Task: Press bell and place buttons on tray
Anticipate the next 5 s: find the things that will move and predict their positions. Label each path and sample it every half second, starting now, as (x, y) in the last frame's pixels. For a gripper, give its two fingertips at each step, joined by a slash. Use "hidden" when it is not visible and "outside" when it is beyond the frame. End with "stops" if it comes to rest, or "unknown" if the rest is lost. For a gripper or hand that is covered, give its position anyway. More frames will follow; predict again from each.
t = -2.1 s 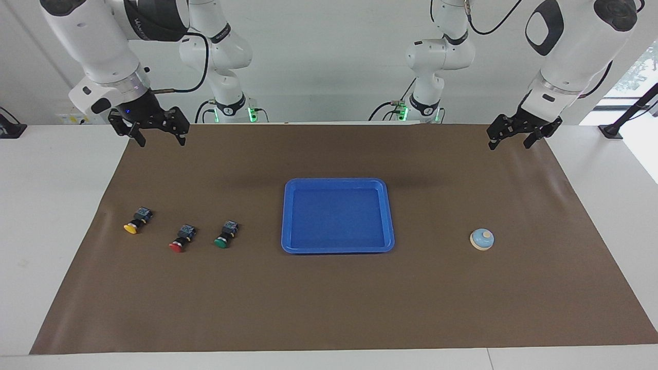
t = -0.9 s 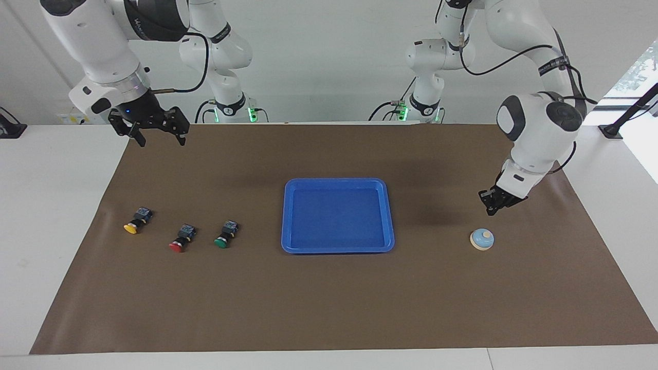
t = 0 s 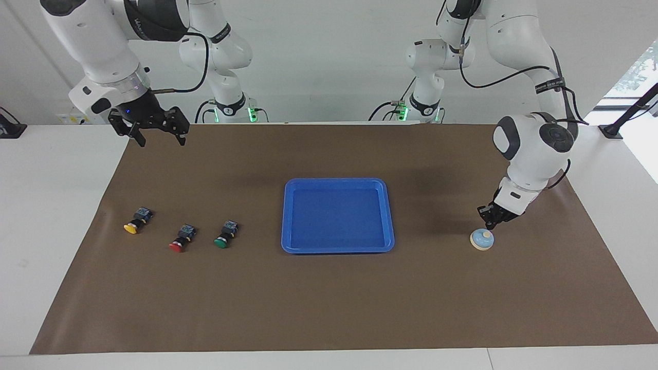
robot's left gripper: (490, 228)/(490, 228) (489, 234)/(489, 234) (499, 215)/(500, 215) (504, 164)/(532, 162) (497, 149)/(529, 147) stops
robot's right gripper: (144, 143)/(181, 143) (144, 143)/(181, 143) (144, 143)/(181, 143) (144, 143)/(181, 143) (144, 143)/(181, 143) (144, 143)/(181, 143) (145, 142)/(182, 141) (153, 145)/(190, 145) (190, 164)/(224, 166) (213, 200)/(243, 204) (214, 210)/(242, 215)

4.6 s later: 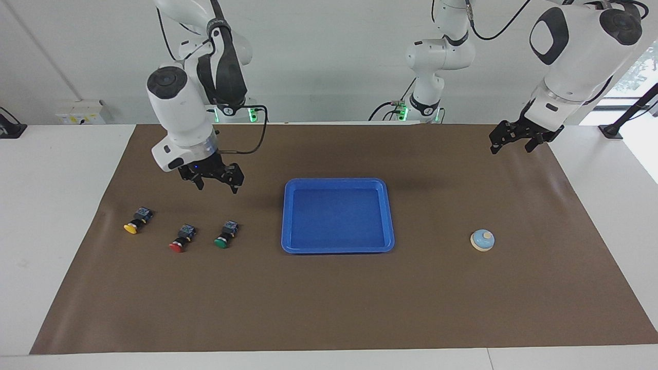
green push button: (226, 234) (226, 234) (226, 234) (226, 234) (225, 235) (233, 231) (267, 217) (303, 207) stops
robot's right gripper: (215, 202)/(244, 206) (214, 211)/(242, 216) (216, 225)/(242, 230) (215, 229)/(241, 234) (222, 233)/(234, 236) (222, 232)/(234, 234) (268, 214)/(281, 217) (300, 207)/(313, 208) (301, 210)/(313, 212) (301, 210)/(313, 212) (295, 206)/(318, 209)

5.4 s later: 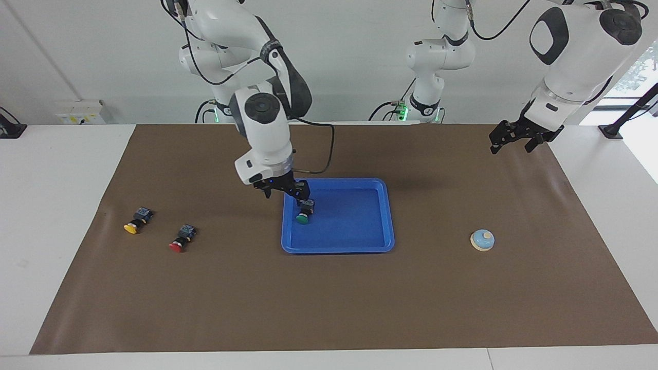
red push button: (183, 238) (183, 238) (183, 238) (183, 238) (181, 238) (190, 237) (216, 232) (272, 218) (331, 206) (336, 212) (332, 213)
robot's right gripper: (272, 197)/(300, 204) (203, 209)/(232, 217) (162, 221)/(189, 229) (169, 229)/(195, 237) (176, 233)/(192, 237) (181, 234)/(192, 236) (228, 224)/(241, 225) (299, 201)/(312, 203) (332, 207)/(345, 208) (328, 211)/(339, 213) (322, 205)/(343, 209)

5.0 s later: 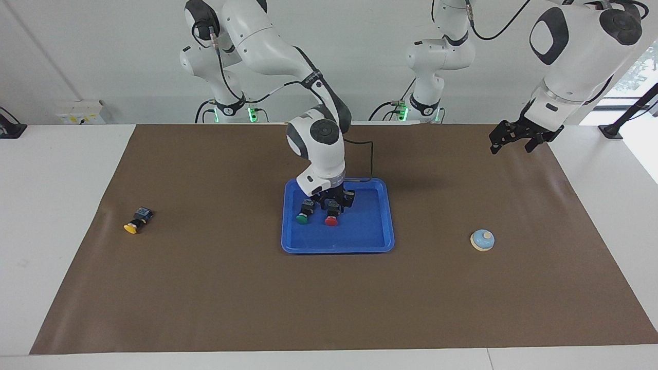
yellow push button: (138, 220) (138, 220) (138, 220) (138, 220) (138, 220) (138, 220) (137, 220) (137, 220) (154, 221) (213, 212) (296, 189)
robot's right gripper: (323, 207)/(342, 210) (307, 198)/(335, 205) (221, 206)/(250, 215) (146, 212)/(176, 219) (124, 213)/(152, 219) (124, 213)/(151, 219) (127, 217)/(152, 223) (136, 221)/(146, 223) (155, 223)/(167, 225) (230, 212)/(242, 215) (307, 186)/(320, 189)

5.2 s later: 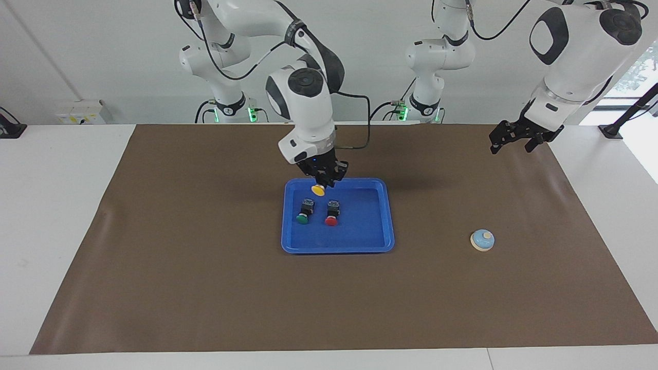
yellow push button: (322, 182) (337, 189) (354, 196) stops
robot's right gripper: (325, 183)/(337, 185) (355, 190)/(367, 192) (351, 198)/(362, 199) (348, 203)/(359, 203) (349, 203)/(360, 203) (343, 196)/(369, 197) (332, 190)/(361, 194) (270, 186)/(301, 190) (206, 185)/(241, 184) (157, 156)/(194, 153) (140, 132)/(178, 129)

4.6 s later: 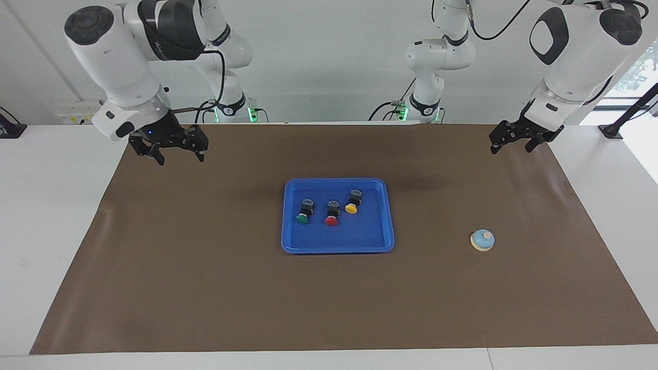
robot's left gripper: (496, 150)/(528, 148) (496, 150)/(528, 148) (496, 150)/(528, 148) (496, 150)/(528, 148) (496, 150)/(528, 148) (496, 150)/(528, 148) (498, 158)/(524, 156) (495, 214)/(495, 214) (491, 230)/(491, 230) (491, 236)/(491, 236) (508, 201)/(516, 201)
robot's right gripper: (152, 152)/(190, 149) (140, 133)/(178, 131) stops

